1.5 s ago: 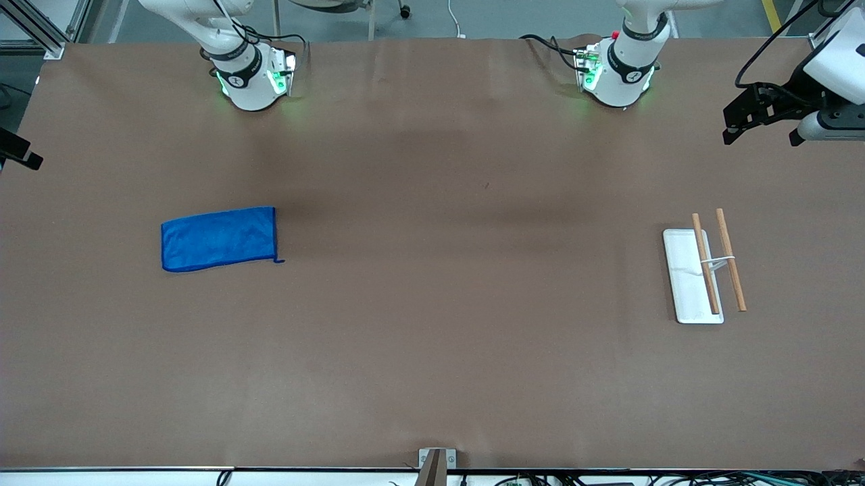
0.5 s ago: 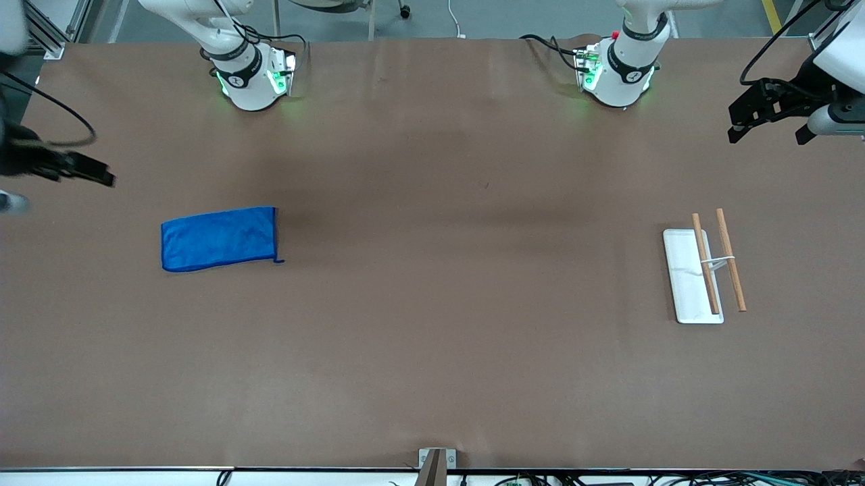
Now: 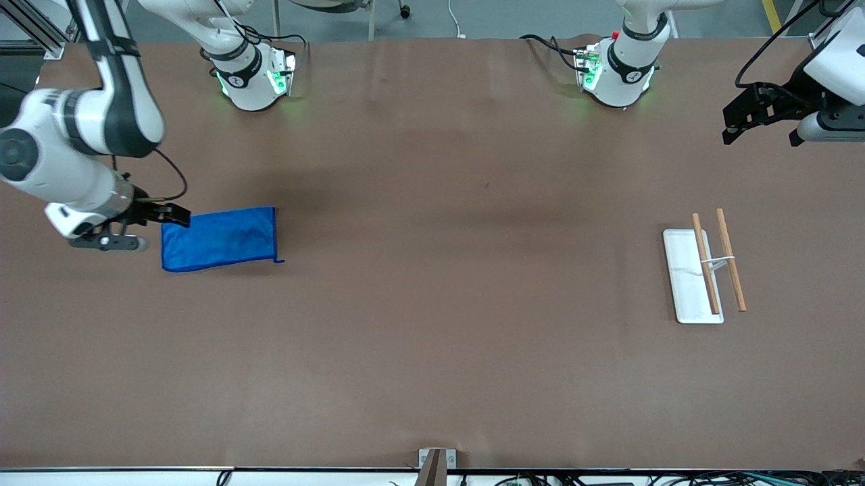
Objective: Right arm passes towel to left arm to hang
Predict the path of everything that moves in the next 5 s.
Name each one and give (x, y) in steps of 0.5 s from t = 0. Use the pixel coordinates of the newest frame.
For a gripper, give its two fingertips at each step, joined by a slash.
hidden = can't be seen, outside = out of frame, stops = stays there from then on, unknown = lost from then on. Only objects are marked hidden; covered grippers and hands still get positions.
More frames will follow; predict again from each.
blue towel: (219, 239) (219, 239) (219, 239) (220, 240) (219, 237) (201, 231) (288, 232) (375, 225) (428, 200) (459, 181) (473, 166)
robot's left gripper: (726, 141)/(789, 142) (727, 143)/(789, 144) (727, 144)/(789, 145) (726, 145)/(788, 146) (726, 144)/(787, 145) (687, 124)/(741, 131) (605, 160)/(640, 177) (537, 192)/(552, 210) (506, 197)/(505, 202) (513, 209)/(498, 205) (503, 203)/(483, 198)
robot's right gripper: (159, 220)/(196, 222) (199, 228)/(229, 227) (207, 234)/(236, 232) (212, 236)/(232, 235) (221, 228)/(223, 228) (197, 223)/(199, 223) (277, 224)/(280, 223) (366, 216)/(367, 215) (432, 192)/(433, 192) (448, 176)/(449, 176) (458, 167)/(459, 166)

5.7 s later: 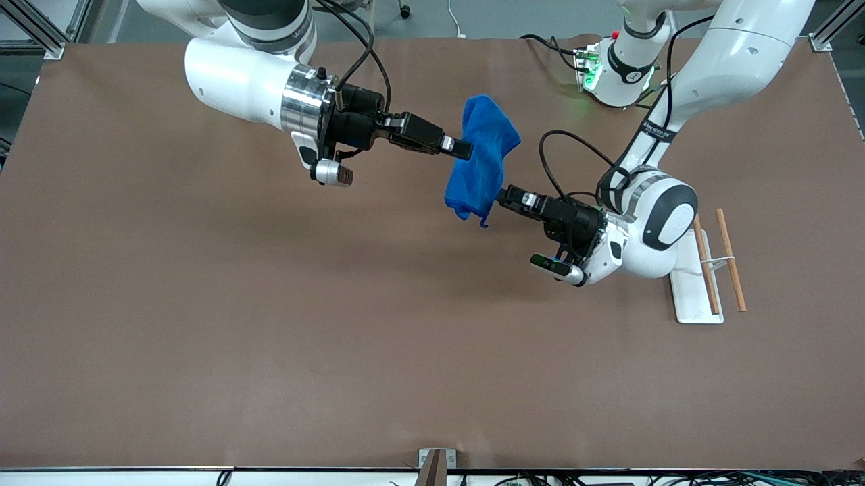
blue towel: (481, 158) (484, 158) (490, 161) (495, 164) (547, 198) (599, 241) (623, 274) (669, 282) (709, 281) (731, 262) (733, 248)
robot's left gripper: (505, 192)/(486, 188) (512, 189)/(493, 185) (527, 186)/(513, 182) (522, 183)/(521, 182) (548, 187)/(547, 186) (614, 213)/(614, 212) (654, 250)/(655, 249) (707, 261)/(707, 261) (761, 261)/(762, 261) (788, 230)/(789, 230) (800, 229)/(801, 229)
robot's right gripper: (469, 155)/(469, 155) (469, 155)/(469, 155) (469, 155)/(469, 155) (469, 155)/(469, 155) (442, 186)/(446, 185) (347, 246)/(367, 246) (214, 250)/(246, 253) (80, 199)/(120, 210) outside/(48, 169) stops

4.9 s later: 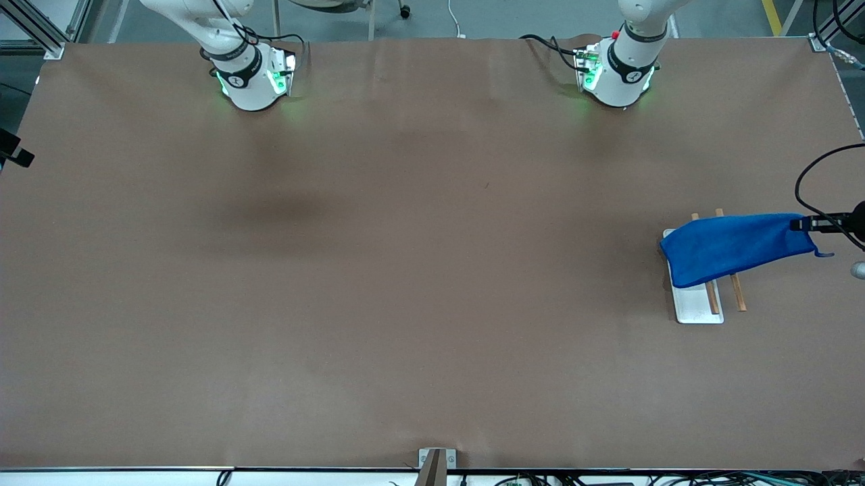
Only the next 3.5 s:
blue towel: (734, 247) (732, 254) (711, 255) (703, 257) stops
robot's left gripper: (798, 224)/(799, 224) (802, 250)/(803, 250) (798, 260)/(810, 259) (821, 261)/(862, 257) (794, 223)/(847, 213) (777, 174)/(841, 167) (755, 162)/(821, 162) (725, 136)/(787, 136)

